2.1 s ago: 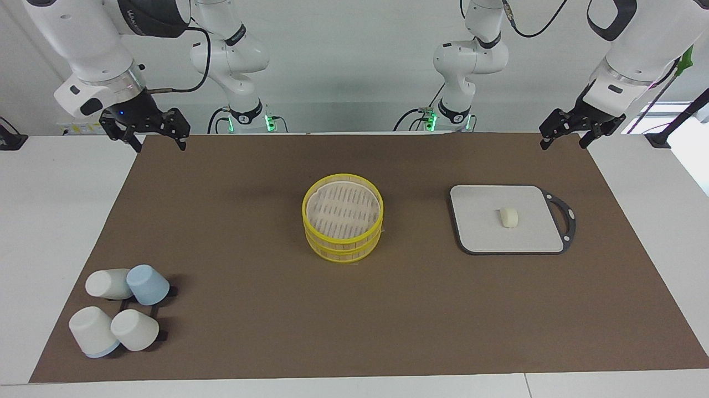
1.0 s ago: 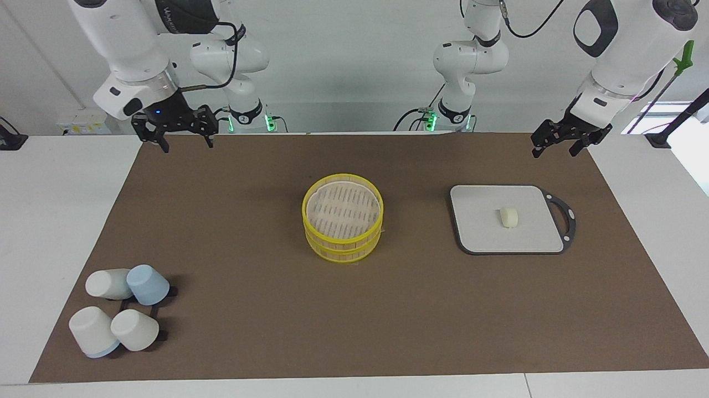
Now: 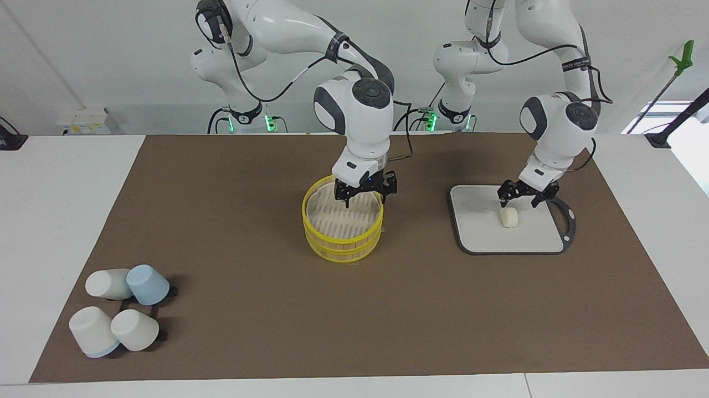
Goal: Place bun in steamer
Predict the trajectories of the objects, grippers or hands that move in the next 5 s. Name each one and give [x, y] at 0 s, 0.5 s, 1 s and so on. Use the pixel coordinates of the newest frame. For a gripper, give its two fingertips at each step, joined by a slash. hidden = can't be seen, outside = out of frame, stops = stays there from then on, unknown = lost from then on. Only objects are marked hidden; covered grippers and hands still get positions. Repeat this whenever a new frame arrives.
yellow-rimmed steamer lid: [342, 211] [342, 211] [342, 211] [342, 211] [341, 211] [322, 206] [243, 204] [205, 208] [202, 209] [219, 208] [304, 206]
small white bun: [508, 218] [508, 218] [508, 218] [512, 220] [505, 201] [501, 194] [460, 200] [367, 210] [347, 214] stops
robot's left gripper: [504, 207]/[532, 207] [499, 214]/[527, 214] [500, 218]/[516, 218] [506, 218]/[514, 218] [497, 199]/[506, 198] [494, 192]/[503, 191] [465, 198]/[474, 197] [347, 210]/[356, 209] [338, 215]/[353, 214] [354, 215]/[384, 208] [456, 199]/[487, 190]
robot's right gripper: [350, 206]/[383, 202] [360, 204]/[390, 201] [364, 206]/[384, 204] [368, 205]/[384, 203] [377, 204]/[380, 204] [365, 202]/[368, 202] [291, 197]/[294, 197] [244, 198]/[248, 197] [249, 197]/[252, 196] [254, 198]/[258, 197] [349, 196]/[352, 196]

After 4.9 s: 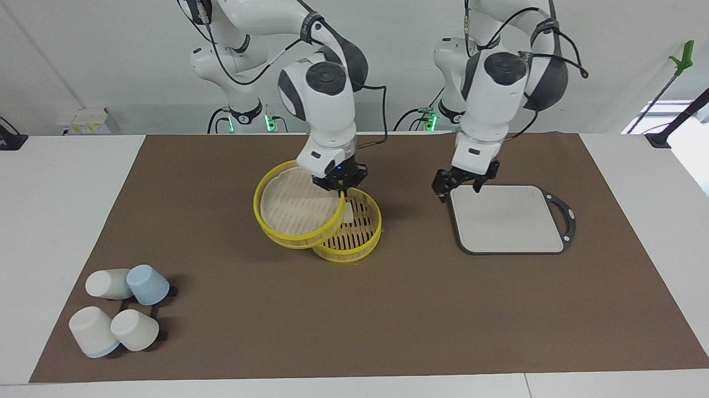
yellow-rimmed steamer lid: [299, 205] [336, 213] [339, 213] stops
robot's left gripper: [444, 201]/[475, 191] [523, 178]/[556, 172] [535, 155]/[570, 152] [533, 159]/[568, 156] [533, 162]/[568, 160] [536, 158]/[571, 156] [541, 149]/[576, 146] stops
robot's right gripper: [340, 196]/[343, 196] [375, 210]/[378, 210] [377, 210]/[380, 209] [378, 209]/[381, 208] [379, 208]/[383, 207] [369, 207]/[393, 204] [317, 208]/[353, 210] [203, 188]/[243, 188] [206, 160]/[244, 161] [184, 152]/[222, 152] [185, 159]/[224, 158]

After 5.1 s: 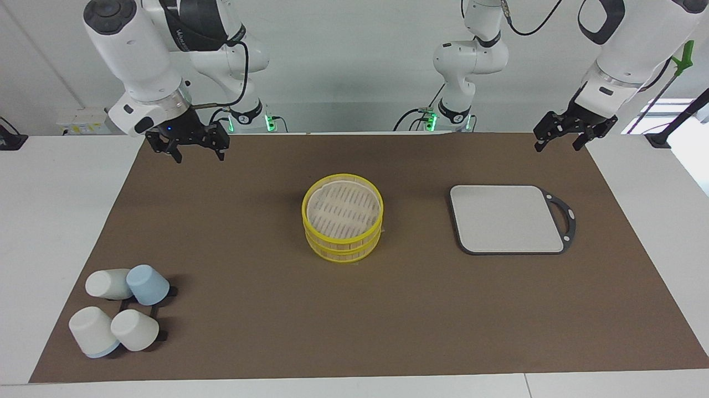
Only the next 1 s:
robot's right gripper: [181, 160]/[221, 158] [171, 156]/[209, 155] [144, 159]/[182, 160]

